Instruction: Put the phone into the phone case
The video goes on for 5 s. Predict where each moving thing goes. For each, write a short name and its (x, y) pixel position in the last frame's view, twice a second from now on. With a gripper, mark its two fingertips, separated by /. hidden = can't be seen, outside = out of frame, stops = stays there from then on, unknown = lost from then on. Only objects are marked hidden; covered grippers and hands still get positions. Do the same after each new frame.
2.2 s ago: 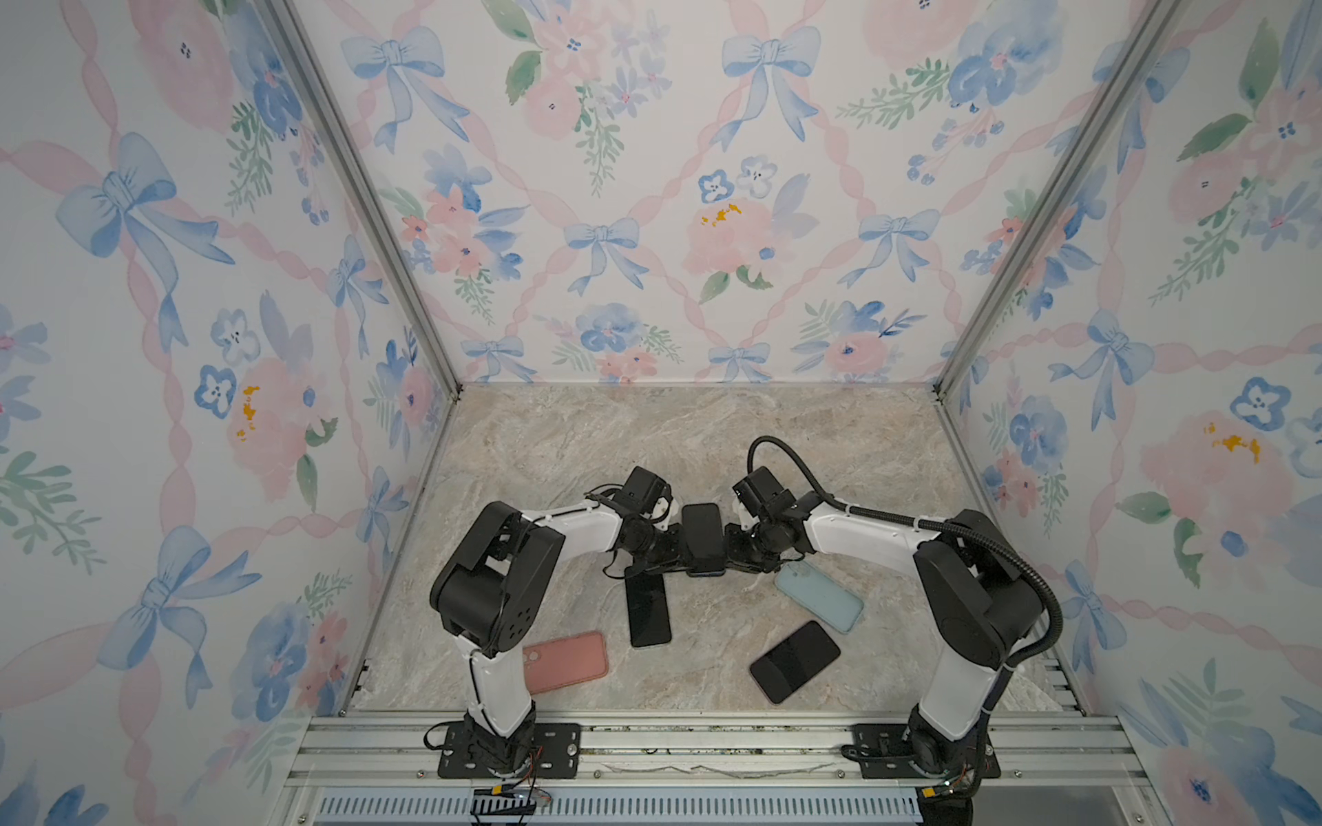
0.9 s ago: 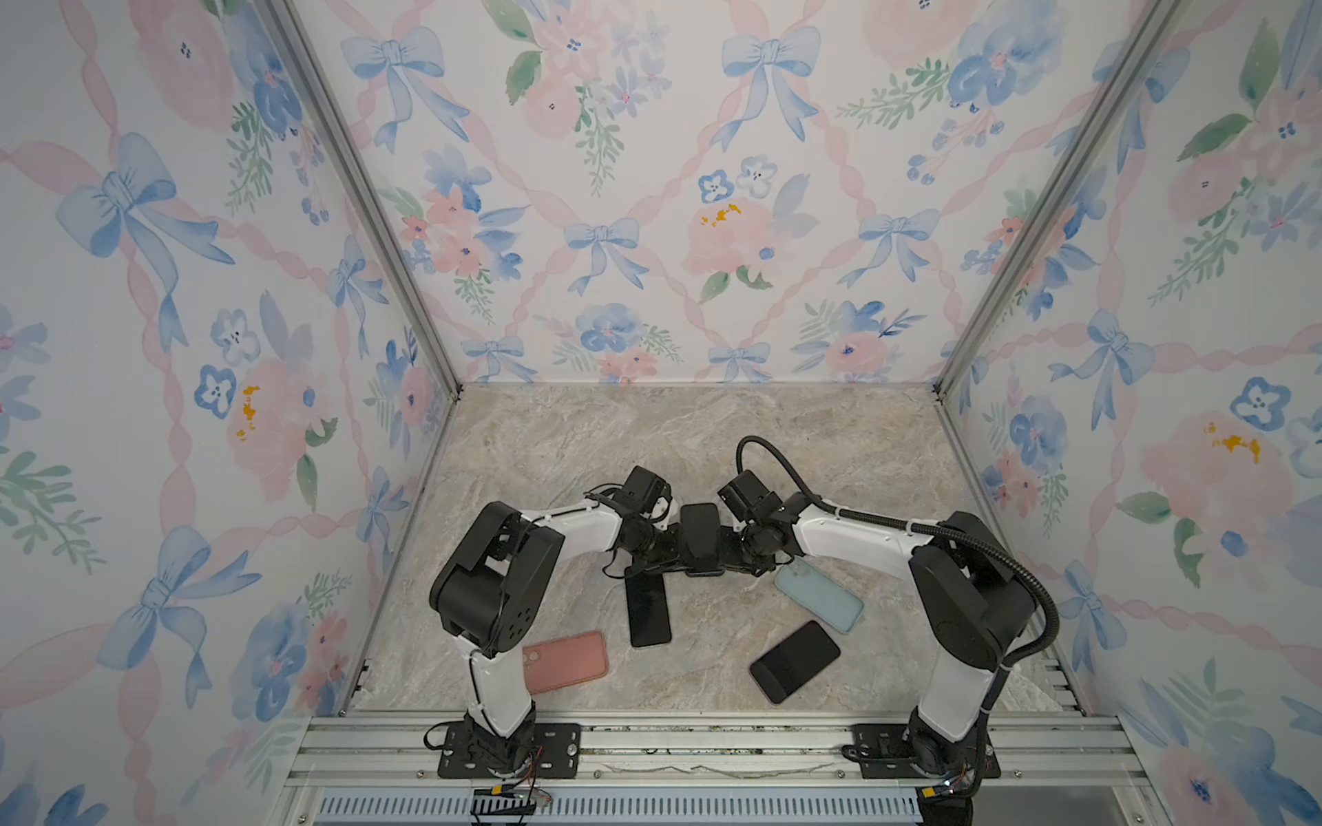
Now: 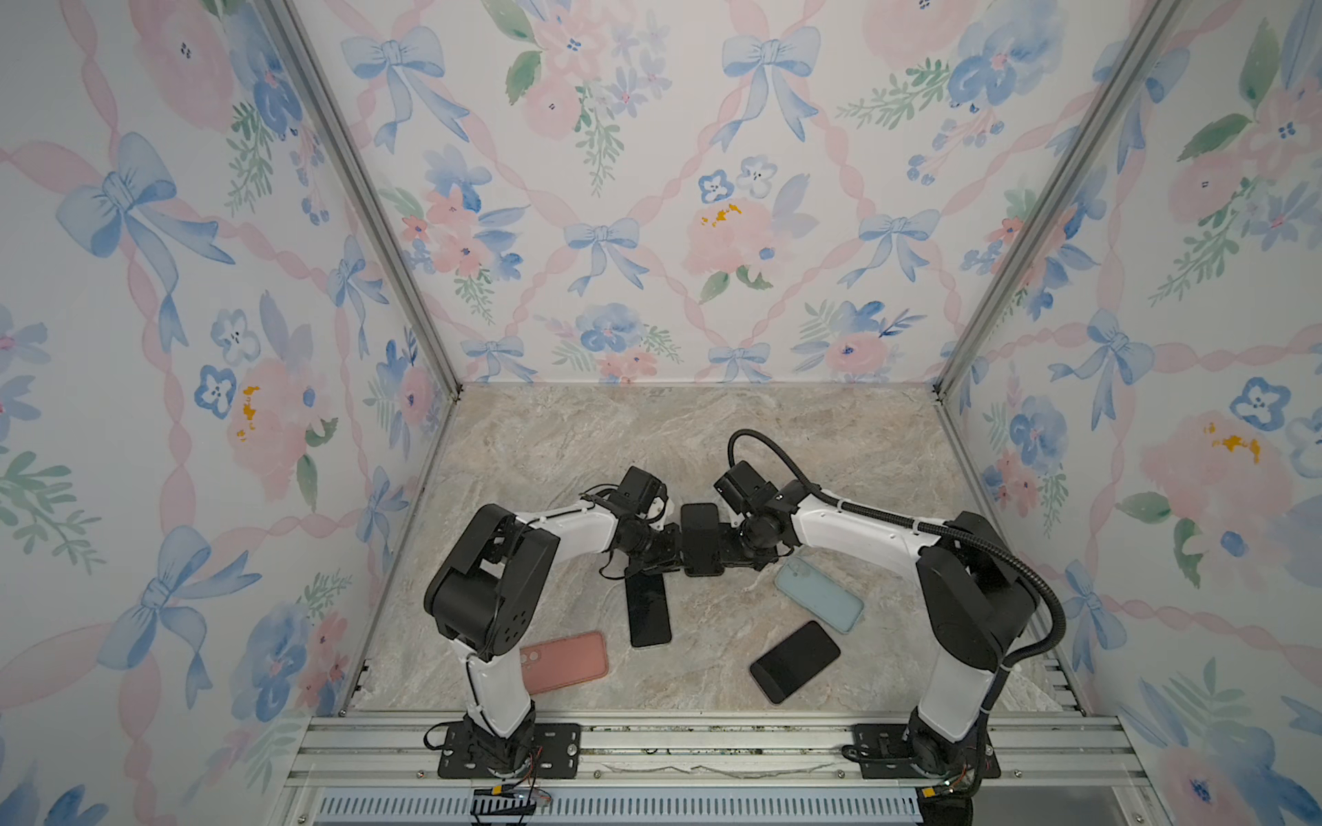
robot's left gripper: (680, 567)/(693, 563) (675, 565)/(692, 561) (684, 566)/(695, 563) (685, 566)/(692, 564) (682, 555)/(692, 553) (679, 518)/(693, 514) (685, 529)/(696, 525) (688, 532)/(695, 530) (668, 540)/(684, 537) (632, 555)/(666, 546) (625, 556)/(663, 545)
robot's right gripper: (718, 559)/(732, 559) (716, 554)/(734, 555) (712, 561)/(724, 561) (719, 560)/(721, 560) (715, 551)/(730, 550) (709, 506)/(729, 507) (702, 516)/(721, 517) (708, 517)/(720, 517) (695, 532)/(725, 531) (689, 554)/(729, 552) (688, 559)/(728, 555)

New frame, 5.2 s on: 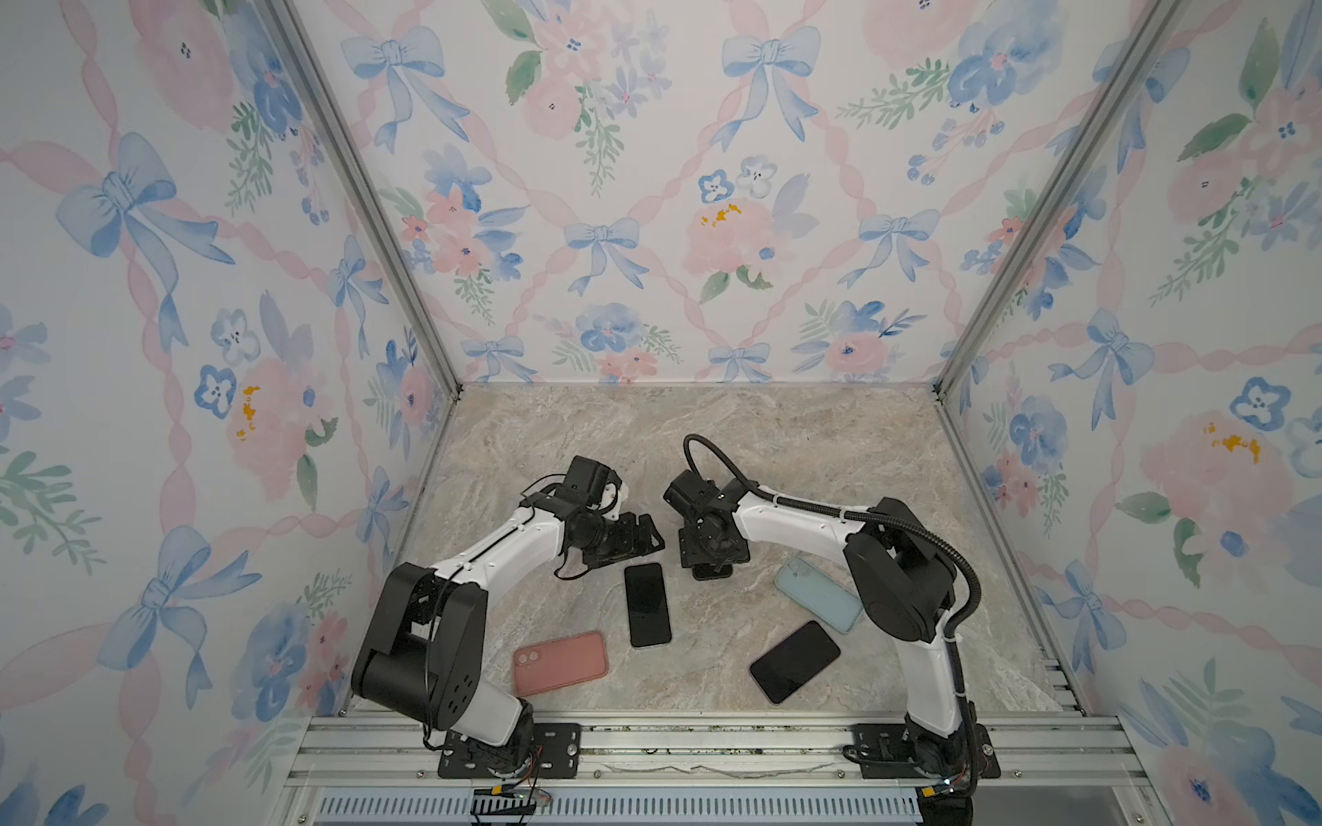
black phone in dark case: (708, 541) (715, 515) (728, 474) (735, 461) stops
robot's left gripper: (625, 556)/(663, 545) (629, 543)/(667, 532) (649, 510)/(685, 498) (660, 501)/(695, 489) (661, 502)/(696, 489) (661, 502)/(696, 489) (666, 503)/(703, 492) (690, 558)/(729, 554) (699, 581)/(738, 578) stops
robot's right gripper: (690, 559)/(726, 555) (695, 539)/(731, 538) (712, 476)/(745, 478) (722, 466)/(754, 468) (721, 469)/(753, 471) (719, 470)/(753, 471) (718, 471)/(755, 472) (770, 543)/(805, 539) (774, 592)/(800, 586) (778, 591)/(790, 588) (777, 574)/(780, 573)

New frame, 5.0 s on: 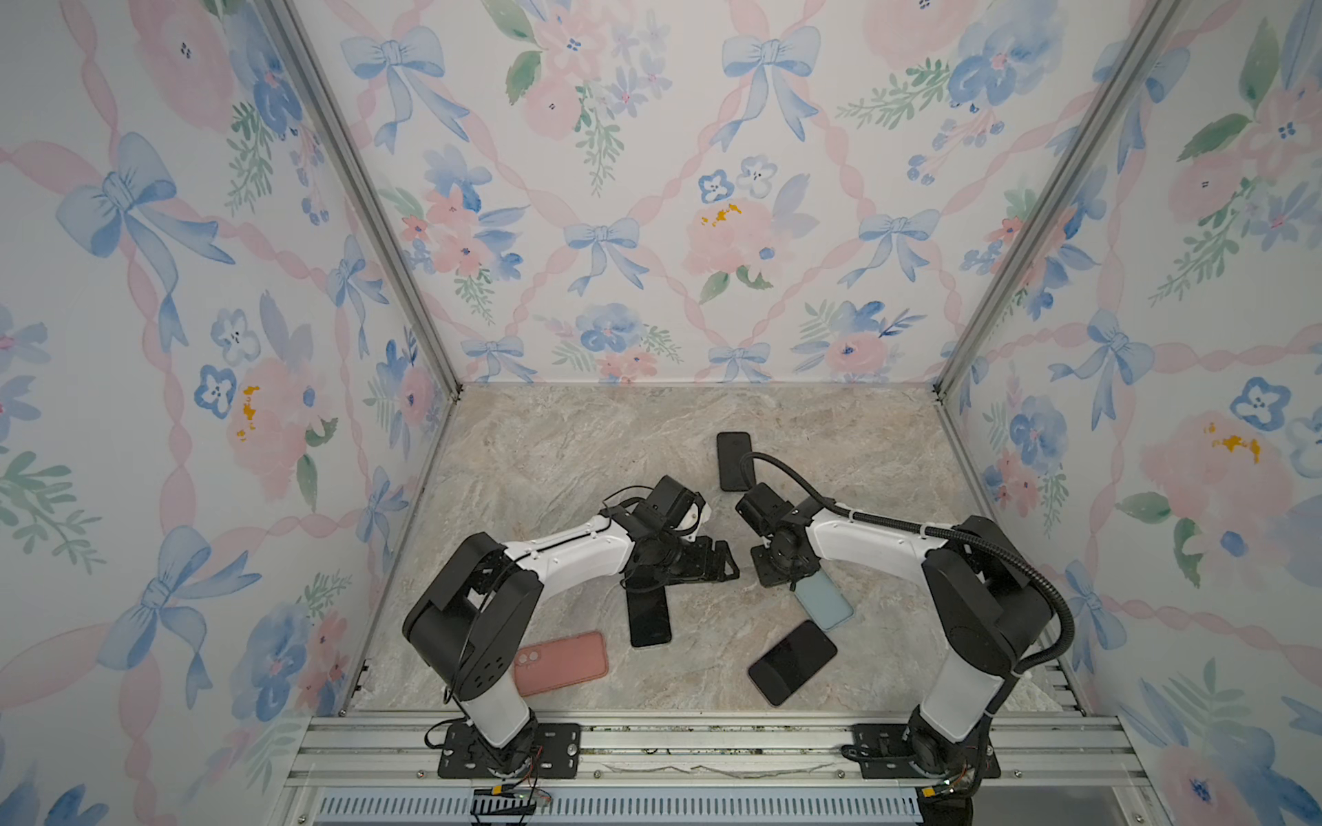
light blue phone case: (814, 591) (779, 570) (750, 568) stops
large black phone: (791, 663) (787, 665) (787, 665) (787, 665) (787, 665) (787, 665) (780, 660) (766, 650) stops
robot's left gripper: (699, 577)/(737, 575) (695, 578)/(733, 576) (684, 586)/(723, 584) (681, 600)/(720, 599) (686, 602)/(725, 603) (687, 601)/(726, 602) (685, 604)/(724, 605) (684, 605)/(724, 606) (684, 604)/(723, 605) (685, 613)/(722, 612) (694, 610)/(729, 606)
robot's right gripper: (776, 572)/(780, 571) (746, 544)/(748, 544) (713, 549)/(723, 546) (743, 589)/(782, 585) (764, 663)/(822, 670) (763, 665)/(816, 682) (749, 657)/(803, 667) (729, 650)/(783, 653) (739, 650)/(779, 652) stops

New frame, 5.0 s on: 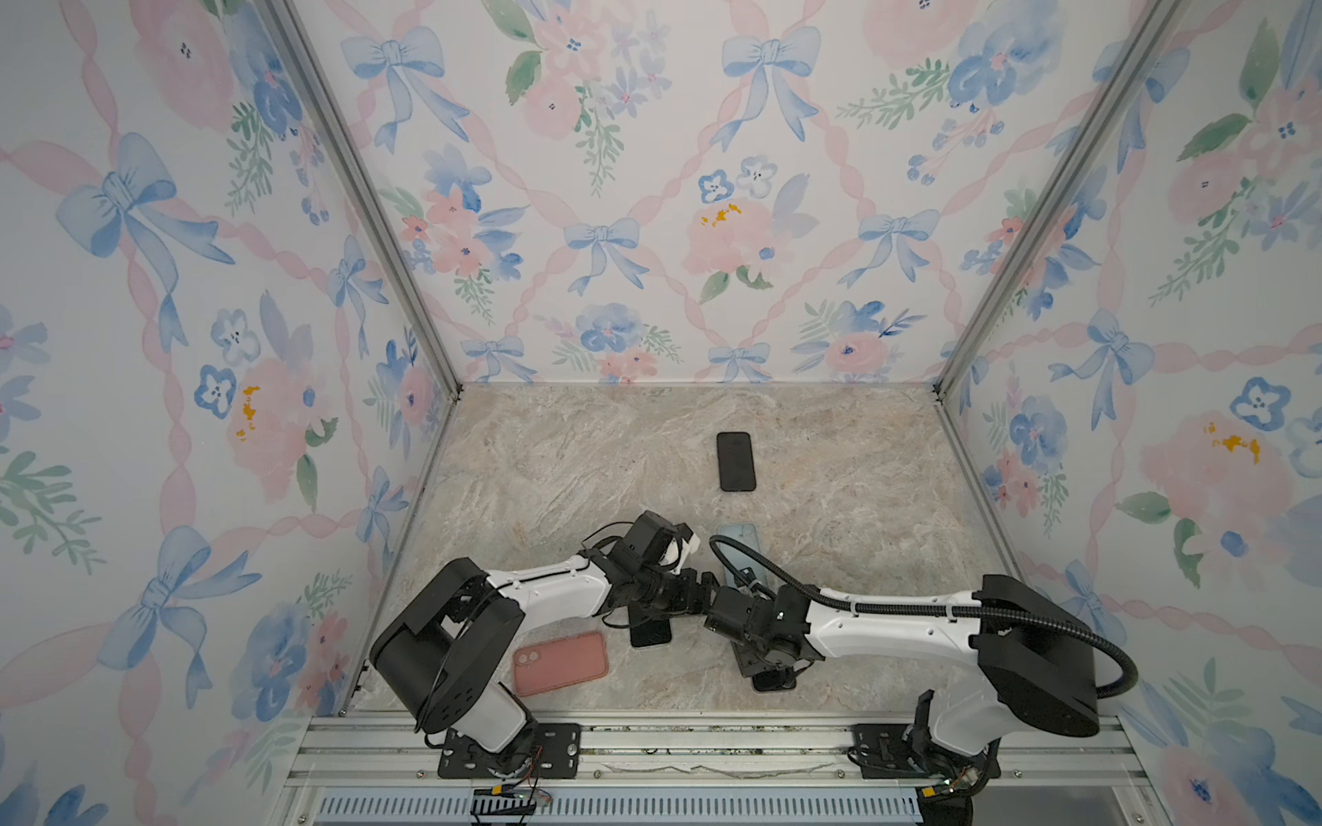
large black phone: (766, 644) (766, 644) (768, 644) (770, 644) (769, 641) (766, 638) (766, 638) (766, 638) (764, 625) (758, 586) (764, 556)
robot's left gripper: (694, 610)/(729, 606) (692, 610)/(726, 605) (690, 615)/(725, 607) (698, 621)/(729, 613) (715, 622)/(736, 614) (729, 619)/(740, 613) (734, 611)/(740, 608) (737, 608)/(740, 606) (739, 604)/(740, 603) (733, 563)/(734, 562) (731, 532)/(731, 531)
robot's right gripper: (745, 654)/(777, 643) (736, 644)/(786, 629) (749, 654)/(802, 645) (751, 657)/(792, 651) (749, 652)/(785, 646) (746, 650)/(781, 644) (746, 650)/(780, 644) (746, 650)/(780, 644) (742, 641)/(790, 630) (782, 587)/(813, 603) (795, 577)/(803, 600)

